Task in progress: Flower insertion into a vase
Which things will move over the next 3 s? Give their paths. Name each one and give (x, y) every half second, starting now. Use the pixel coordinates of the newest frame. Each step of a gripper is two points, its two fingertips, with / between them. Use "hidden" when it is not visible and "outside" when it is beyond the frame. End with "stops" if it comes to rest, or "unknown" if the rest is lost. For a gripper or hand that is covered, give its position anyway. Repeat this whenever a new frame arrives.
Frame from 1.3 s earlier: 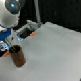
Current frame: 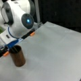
red artificial flowers with green stems: (2, 35) (4, 36) (5, 37) (5, 37) stops
gripper: (7, 39)/(7, 39) (10, 43)/(10, 42) (10, 45)/(14, 42) (8, 46)/(17, 40) (16, 48)/(25, 41) (20, 45)/(29, 38) (34, 43)/(41, 37)

